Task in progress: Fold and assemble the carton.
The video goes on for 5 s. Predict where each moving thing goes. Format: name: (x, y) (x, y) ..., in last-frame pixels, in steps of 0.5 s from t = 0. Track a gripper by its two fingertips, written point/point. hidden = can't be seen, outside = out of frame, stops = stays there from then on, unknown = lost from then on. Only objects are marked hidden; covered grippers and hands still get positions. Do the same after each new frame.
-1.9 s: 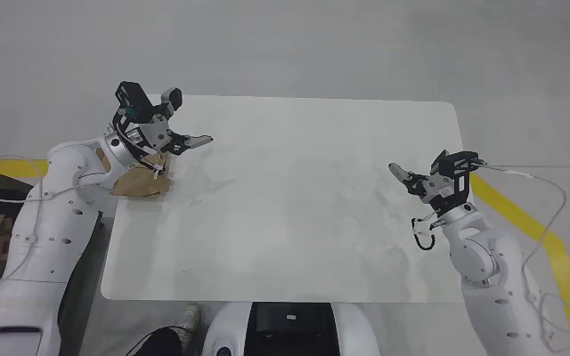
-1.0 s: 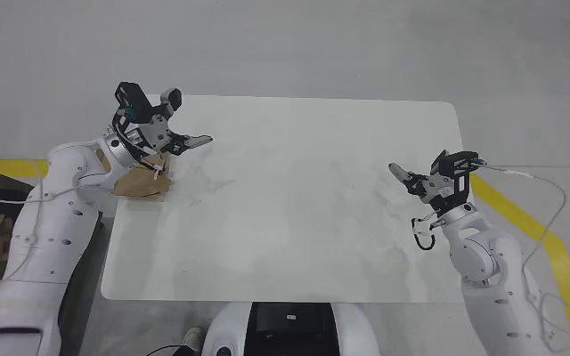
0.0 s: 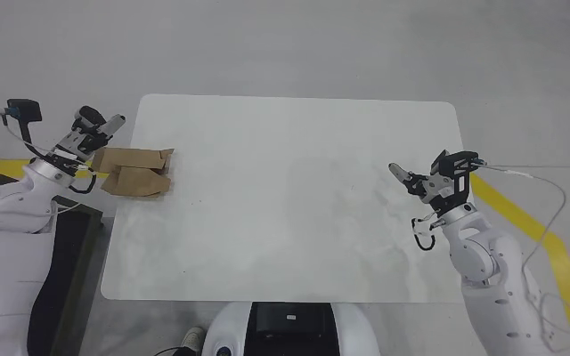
brown cardboard carton: (134, 171) (134, 171) (134, 171) (134, 171) (134, 171) (133, 166) (129, 145) (145, 107) (206, 98) (254, 116) (269, 132)
robot's left gripper: (96, 112)/(122, 118) (87, 123)/(100, 112) (58, 162)/(37, 133) (81, 208)/(72, 177) (107, 193)/(94, 162) (112, 175)/(102, 151) (88, 133)/(88, 133) (100, 76)/(100, 76) (180, 64)/(180, 64) (238, 73)/(238, 73) (249, 85)/(248, 85)

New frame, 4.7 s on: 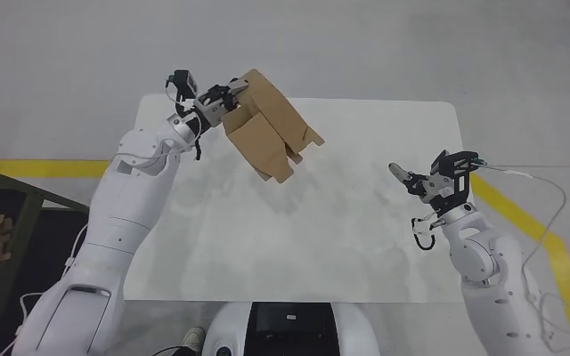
brown cardboard carton: (268, 127) (269, 135) (270, 143) (285, 182) (286, 194) (285, 223) (295, 229) (297, 222) (297, 218) (314, 189) (347, 162)
robot's left gripper: (248, 82)/(248, 81) (249, 85)/(248, 85) (251, 90)/(251, 89) (290, 126)/(290, 126) (301, 140)/(301, 140) (310, 167)/(310, 167) (320, 178)/(320, 177) (317, 171)/(318, 171) (317, 164)/(318, 164) (287, 141)/(286, 113) (282, 142)/(281, 113)
robot's right gripper: (387, 167)/(434, 153) (387, 167)/(434, 153) (381, 167)/(419, 157) (368, 161)/(376, 170) (363, 163)/(363, 175) (356, 174)/(346, 188) (341, 190)/(331, 203) (321, 205)/(317, 211) (315, 210)/(315, 210) (329, 189)/(329, 189) (368, 159)/(368, 160)

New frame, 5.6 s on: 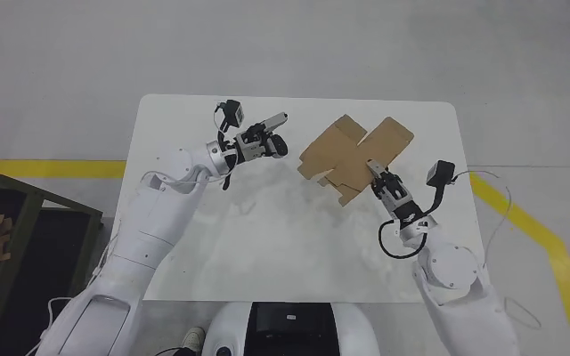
brown cardboard carton: (352, 158) (351, 161) (352, 161) (347, 160) (329, 162) (319, 171) (318, 184) (317, 196) (321, 209) (324, 216) (325, 216)
robot's left gripper: (285, 145)/(285, 114) (304, 160)/(307, 129) (314, 161)/(320, 134) (318, 150)/(318, 150) (299, 144)/(299, 144) (287, 157)/(287, 157) (293, 171)/(293, 171) (293, 174)/(293, 174) (295, 187)/(295, 187) (299, 191)/(299, 191) (301, 192)/(301, 192)
robot's right gripper: (368, 160)/(368, 160) (368, 166)/(368, 166) (364, 168)/(364, 168) (362, 168)/(362, 168) (378, 154)/(364, 181) (378, 167)/(354, 197) (382, 166)/(352, 196) (379, 168)/(351, 198) (382, 184)/(353, 214) (377, 197)/(348, 224) (361, 209)/(343, 226)

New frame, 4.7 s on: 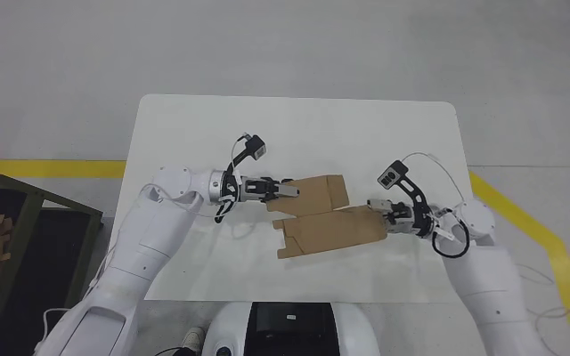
robot's left gripper: (300, 192)/(300, 192) (301, 192)/(301, 192) (299, 192)/(299, 192) (297, 186)/(297, 179) (287, 188)/(280, 165) (285, 187)/(279, 165) (294, 195)/(290, 172) (294, 198)/(294, 180) (293, 201)/(294, 195) (292, 198)/(293, 197) (292, 191)/(292, 191)
robot's right gripper: (371, 202)/(346, 226) (356, 213)/(344, 224) (352, 217)/(348, 221) (350, 217)/(350, 218) (351, 217)/(351, 217) (351, 217)/(350, 217) (351, 216)/(351, 217) (349, 217)/(349, 217) (350, 216)/(349, 217) (350, 216)/(350, 216) (370, 197)/(363, 210)

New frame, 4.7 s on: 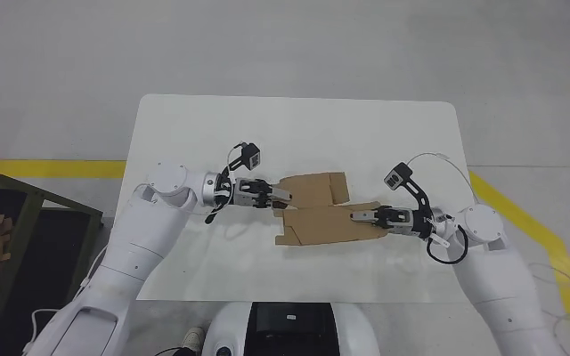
brown cardboard carton: (325, 211) (323, 213) (321, 214) (320, 216) (321, 216) (324, 217) (323, 217) (314, 216) stops
robot's left gripper: (292, 197)/(292, 197) (293, 193)/(293, 193) (292, 202)/(292, 201) (295, 204)/(295, 203) (298, 204)/(298, 204) (299, 207)/(300, 206) (297, 209)/(297, 208) (296, 204)/(296, 204) (297, 205)/(297, 205) (295, 205)/(295, 205) (291, 208)/(291, 207)
robot's right gripper: (350, 216)/(350, 217) (384, 188)/(369, 204) (388, 178)/(362, 188) (386, 186)/(346, 200) (376, 193)/(335, 210) (382, 183)/(334, 204) (400, 171)/(340, 198) (379, 189)/(333, 208) (367, 195)/(327, 210) (365, 187)/(321, 206) (380, 180)/(326, 200)

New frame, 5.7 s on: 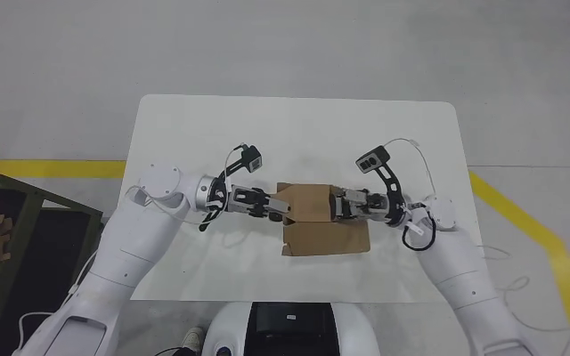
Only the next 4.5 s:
brown cardboard carton: (319, 220) (321, 220) (321, 220) (322, 210) (325, 201) (325, 200) (326, 198) (333, 187) (327, 177) (318, 175)
robot's left gripper: (291, 209)/(291, 209) (292, 211)/(292, 211) (289, 214)/(291, 207) (281, 209)/(278, 188) (288, 204)/(283, 184) (287, 202)/(283, 183) (283, 202)/(280, 182) (284, 198)/(279, 177) (297, 208)/(292, 190) (298, 213)/(295, 193)
robot's right gripper: (349, 194)/(318, 206) (322, 207)/(318, 209) (320, 208)/(319, 208) (323, 200)/(323, 200) (327, 191)/(327, 191) (326, 193)/(326, 193) (329, 189)/(329, 189) (335, 181)/(335, 181) (332, 166)/(332, 166) (321, 169)/(321, 169)

